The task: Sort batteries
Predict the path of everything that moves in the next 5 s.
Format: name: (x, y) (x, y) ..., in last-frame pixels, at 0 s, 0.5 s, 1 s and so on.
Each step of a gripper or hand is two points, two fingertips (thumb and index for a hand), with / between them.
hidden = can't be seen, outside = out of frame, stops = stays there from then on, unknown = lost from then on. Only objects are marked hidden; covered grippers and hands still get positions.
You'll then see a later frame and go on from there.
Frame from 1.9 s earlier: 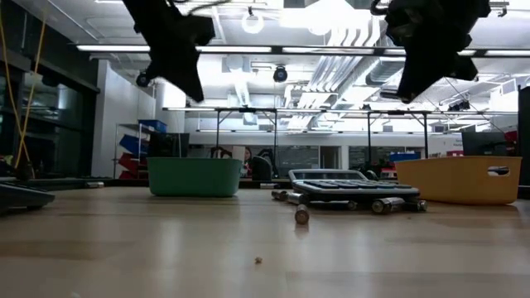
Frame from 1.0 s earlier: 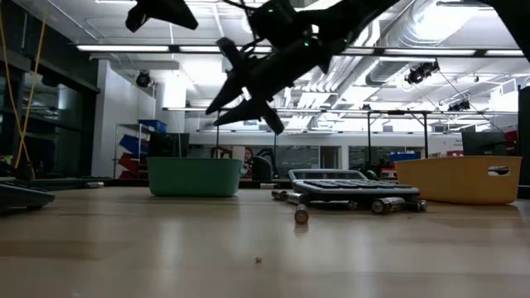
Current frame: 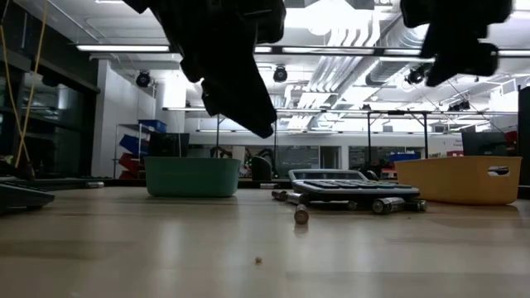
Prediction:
silver desk calculator: (349, 186) (349, 186) (345, 186) (325, 186) (320, 184) stops
silver and black battery: (296, 199) (296, 199) (292, 199) (269, 199) (229, 199) (201, 199) (174, 199) (153, 199) (179, 90) (190, 117) (197, 152)
copper and black battery: (280, 195) (280, 195) (279, 195) (272, 195) (260, 195) stops
silver and black battery: (333, 204) (333, 204) (333, 204) (334, 202) (321, 200) (315, 199) (309, 198) stops
robot's left gripper: (268, 136)/(271, 124) (240, 129)/(245, 115) (208, 95)/(215, 88) (205, 97)/(212, 91) (190, 103)/(195, 101) (156, 162)/(178, 155) (155, 186)/(183, 177) (146, 218)/(154, 217) (182, 95)/(185, 93) (194, 122)/(195, 121) (200, 149)/(207, 142)
robot's right gripper: (419, 63)/(426, 87) (344, 142)/(355, 149) (336, 159)/(336, 159) (317, 184)/(317, 184) (306, 161)/(306, 161) (315, 94)/(315, 94) (325, 100)/(325, 100) (326, 101)/(326, 101) (326, 101)/(326, 101) (325, 100)/(325, 100) (311, 73)/(312, 76)

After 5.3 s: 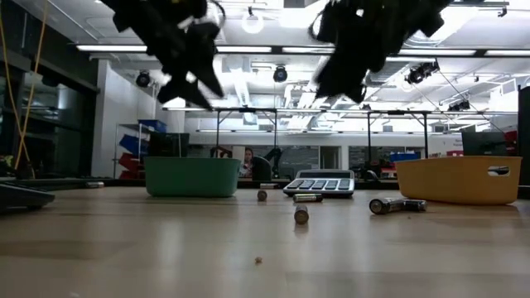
green plastic basket: (193, 177) (193, 177) (193, 177) (225, 178) (258, 178) stops
copper and black battery: (263, 195) (263, 195) (263, 195) (276, 196) (290, 196) (311, 198) (326, 199) (337, 199) (333, 199) stops
silver and black battery: (308, 198) (308, 198) (308, 198) (297, 160) (286, 122) hidden hidden hidden hidden hidden hidden
silver and black battery: (412, 205) (412, 205) (412, 205) (412, 205) (412, 205) (412, 205) (412, 205) (412, 205) (412, 205) (412, 205) (323, 153)
robot's left gripper: (214, 109)/(223, 97) (205, 64)/(214, 48) (125, 125)/(140, 125) (151, 184)/(152, 184) (207, 167)/(207, 167) (189, 148)/(189, 148) stops
robot's right gripper: (314, 85)/(314, 99) (306, 184)/(302, 182) (317, 209)/(315, 208) (305, 143)/(305, 143) (282, 121)/(282, 122) (316, 113)/(315, 123) (383, 158)/(385, 168) (393, 192)/(398, 194) (398, 205)/(403, 206) (409, 209)/(412, 209) (337, 154)/(337, 154)

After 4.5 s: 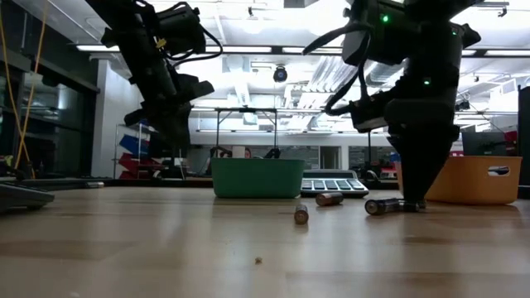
silver and black battery: (383, 206) (382, 206) (381, 206) (381, 206) (382, 206) (380, 205) (373, 204) (372, 203) (373, 200) (374, 197) (292, 133)
silver and black battery: (412, 205) (323, 153) (270, 121) hidden hidden hidden hidden hidden hidden hidden hidden
silver and black battery: (404, 205) (404, 205) (404, 205) (404, 205) (402, 205) (385, 195) (321, 157) (272, 130) hidden hidden hidden
robot's right gripper: (409, 209)/(412, 209) (337, 154)/(337, 154) (271, 124)/(276, 129) (372, 150)/(369, 162) (370, 192)/(383, 197) (390, 220)/(392, 219) (288, 139)/(288, 140) (266, 123)/(276, 135) (384, 161)/(362, 166) (385, 213)/(375, 210) (281, 119)/(281, 120)

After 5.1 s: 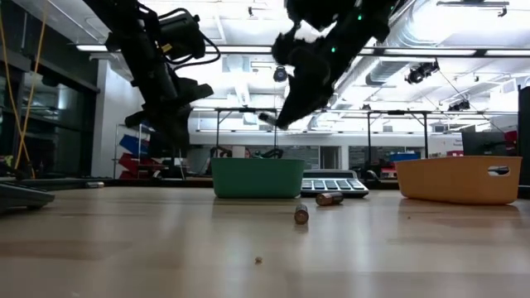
human hand: outside outside outside outside outside outside outside (8, 25)/(56, 96) (55, 31)/(107, 104) (25, 109)/(72, 192) outside
robot's left gripper: (188, 150)/(188, 150) (205, 144)/(205, 144) (278, 143)/(278, 143) (274, 163)/(274, 163) (270, 179)/(270, 179) (261, 185)/(261, 185) (257, 172)/(257, 172) (259, 164)/(259, 164) (260, 167)/(260, 170) (255, 182)/(253, 184) (250, 184)/(250, 185)
robot's right gripper: (278, 124)/(279, 126) (276, 134)/(284, 138) (278, 68)/(286, 75) (311, 5)/(319, 14) outside/(329, 5) stops

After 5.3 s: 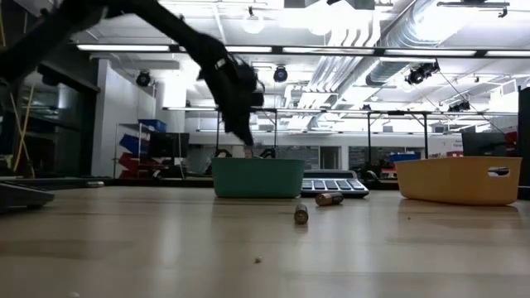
copper and black battery: (330, 199) (333, 199) (364, 203) (391, 207) (403, 207) (406, 208) (406, 208) (406, 208) (402, 203) (428, 178) (456, 156)
silver and black battery: (249, 147) (348, 199) (355, 199) (362, 198) (327, 162) hidden hidden hidden hidden hidden hidden
robot's left gripper: (252, 146)/(252, 145) (242, 124)/(242, 124) (231, 95)/(231, 95) (201, 80)/(201, 80) (197, 56)/(197, 56) (188, 25)/(188, 25) (196, 33)/(196, 19) (226, 29)/(230, 9) (223, 25)/(229, 7) (206, 4)/outside (211, 14)/(215, 1)
robot's right gripper: outside/(327, 4) (323, 25)/(329, 32) (353, 117)/(358, 127) (352, 186)/(365, 183) (355, 205)/(357, 205) (255, 113)/(260, 116) (305, 134)/(310, 136) (459, 191)/(423, 186) (420, 232)/(395, 223) (418, 150)/(417, 150) (437, 147)/(447, 153)

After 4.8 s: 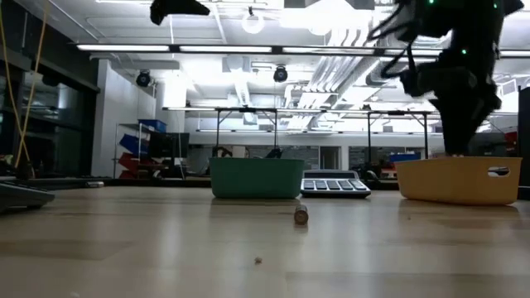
copper and black battery: (301, 214) (301, 214) (301, 214) (301, 214) (333, 191) (423, 123) (456, 155) hidden hidden hidden hidden
robot's left gripper: (209, 12)/outside (208, 24)/(212, 11) (199, 37)/(201, 28) (197, 43)/(197, 36) (196, 48)/(196, 41) (202, 42)/(204, 33) (240, 64)/(246, 54) (260, 122)/(267, 116) (259, 93)/(262, 86) (232, 50)/(236, 44) (232, 56)/(237, 49)
robot's right gripper: (448, 150)/(452, 151) (371, 116)/(390, 134) (271, 150)/(314, 161) (270, 210)/(323, 210) (341, 195)/(345, 194) (436, 124)/(437, 124) (444, 148)/(457, 148) (362, 103)/(378, 112) (314, 136)/(328, 142) (296, 175)/(310, 177) (295, 179)/(308, 180)

